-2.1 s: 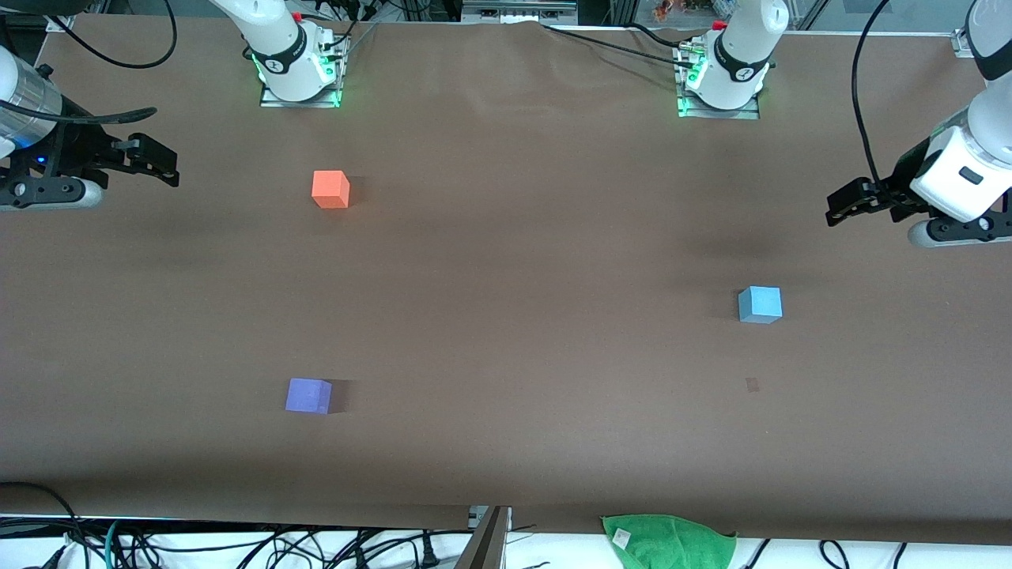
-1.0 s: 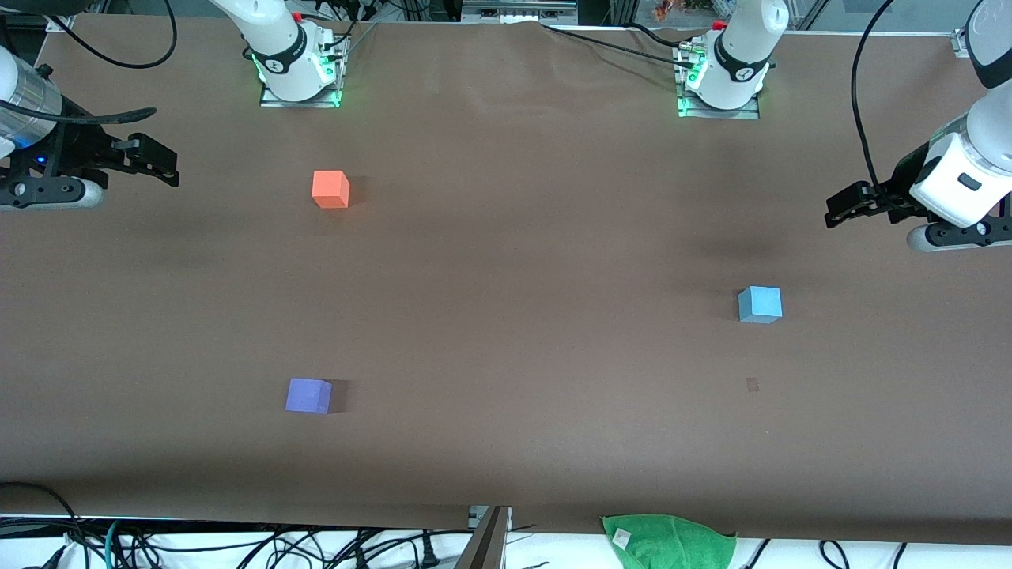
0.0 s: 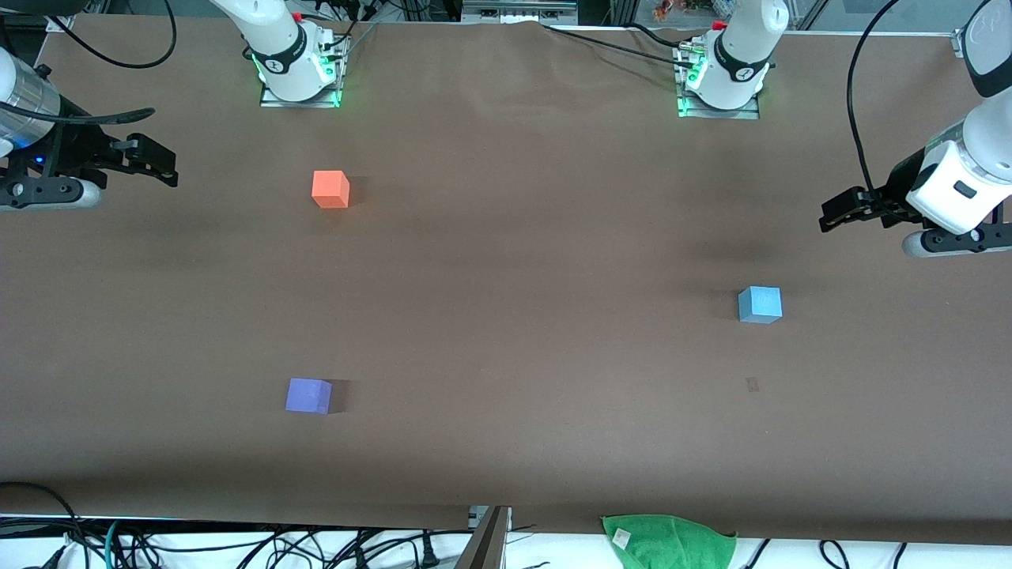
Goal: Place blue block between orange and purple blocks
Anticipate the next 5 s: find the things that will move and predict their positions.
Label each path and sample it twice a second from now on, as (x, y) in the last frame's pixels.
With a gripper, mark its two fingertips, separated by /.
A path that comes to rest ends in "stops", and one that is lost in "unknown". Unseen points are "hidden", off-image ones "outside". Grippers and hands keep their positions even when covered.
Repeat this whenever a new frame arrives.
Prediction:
light blue block: (761, 303) (761, 303) (761, 303) (761, 303) (761, 303) (761, 303) (761, 303) (761, 303) (760, 304) (753, 308) (725, 307)
right gripper: (821, 229)/(824, 205) (819, 231)/(822, 207) (813, 235)/(817, 211) (803, 249)/(804, 228) (763, 276)/(762, 260) (751, 305)/(749, 286) (747, 310)/(745, 285) (753, 316)/(751, 288) (753, 318)/(751, 290) (750, 321)/(748, 294) (722, 320)/(721, 292)

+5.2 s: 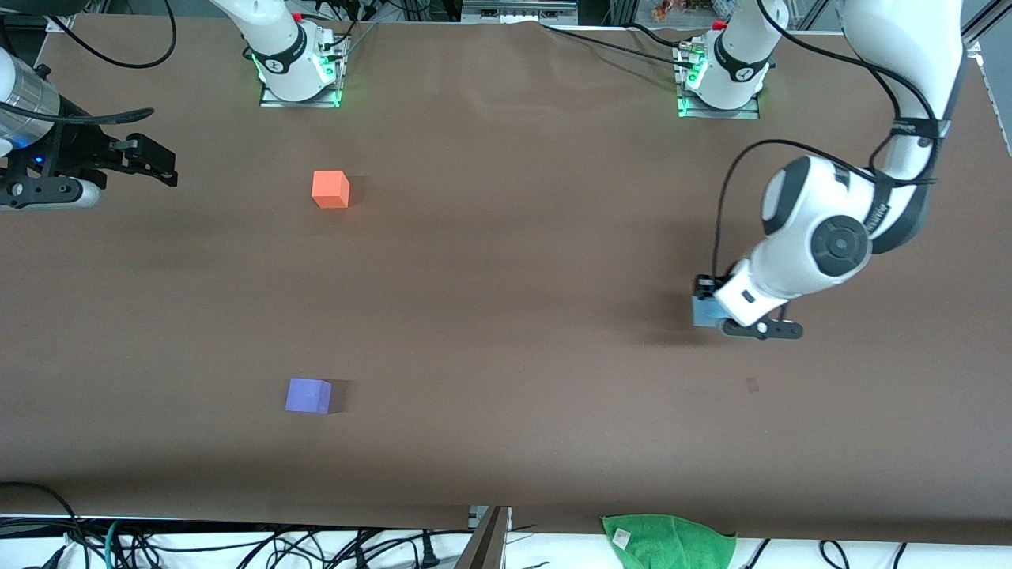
light blue block: (713, 307) (607, 275) hidden hidden hidden hidden hidden hidden (487, 262) stops
left gripper: (175, 183)/(174, 160) (175, 183)/(174, 160) (175, 185)/(174, 161) (174, 188)/(173, 164) (174, 192)/(172, 167) (175, 194)/(173, 168) (187, 200)/(185, 175) (210, 210)/(209, 186) (240, 222)/(240, 199) (338, 242)/(334, 219) (436, 252)/(425, 230)
right gripper: (710, 319)/(708, 291) (596, 286)/(589, 258) (519, 275)/(508, 249) (480, 268)/(489, 247) (472, 270)/(490, 248) (472, 274)/(496, 249) (508, 268)/(529, 242) (582, 250)/(591, 226) (659, 232)/(658, 211) (737, 228)/(735, 207) (772, 233)/(770, 212)

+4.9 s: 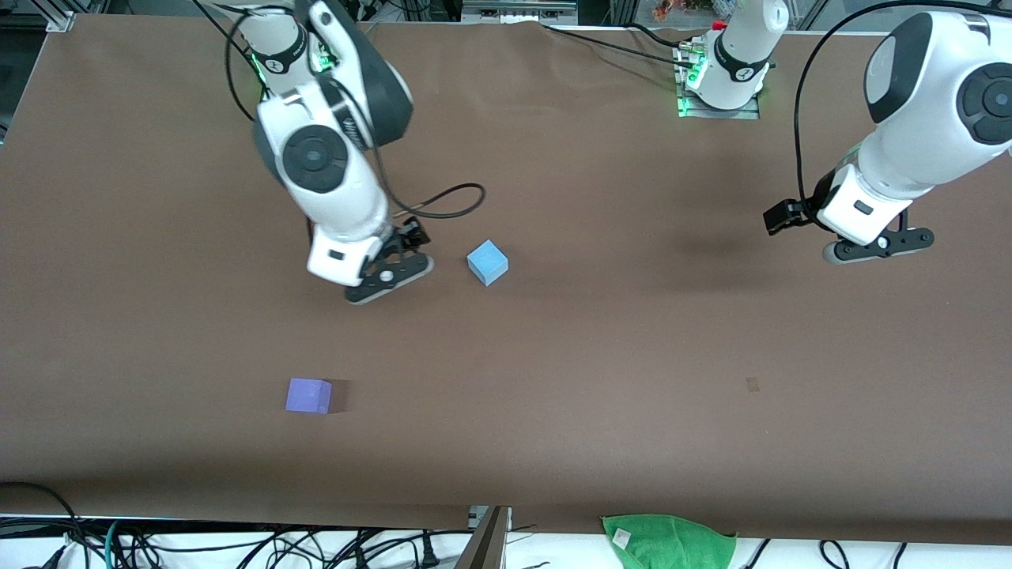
light blue block: (487, 262) (487, 262) hidden hidden hidden (489, 262) (492, 259) (492, 259) (449, 287) (400, 314) (318, 311)
left gripper: (425, 250)/(414, 228) (489, 262)/(475, 240) (500, 270)/(476, 253) (500, 269)/(476, 251) (501, 269)/(476, 252) (502, 268)/(476, 253) (508, 264)/(476, 253) (508, 264)/(476, 253) (462, 294)/(439, 277) (410, 323)/(396, 301) (319, 324)/(321, 298)
right gripper: (769, 234)/(767, 213) (790, 229)/(789, 205) (810, 231)/(810, 205) (813, 231)/(813, 204) (823, 232)/(823, 205) (836, 230)/(836, 204) (860, 221)/(860, 196) (909, 215)/(913, 190) (901, 213)/(906, 187) stops

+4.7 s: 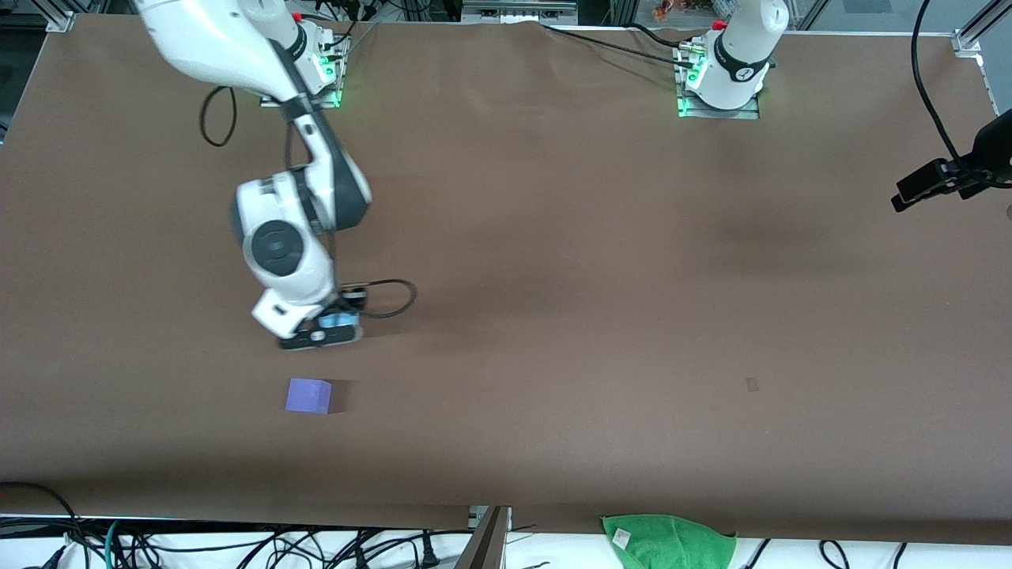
light blue block: (337, 319) (309, 306) (315, 296) (326, 283) stops
left gripper: (343, 330)/(340, 305) (307, 320)/(312, 293) (314, 309)/(320, 284) (324, 296)/(329, 269) (325, 294)/(330, 267) (321, 295)/(325, 268) (312, 291)/(313, 270) (267, 265)/(266, 244) (216, 237)/(215, 214) (179, 211)/(178, 187) (168, 190)/(165, 165)
right gripper: (893, 210)/(898, 185) (893, 211)/(898, 185) (890, 214)/(893, 189) (882, 227)/(886, 201) (879, 230)/(883, 203) (876, 235)/(881, 208) (876, 238)/(882, 211) stops

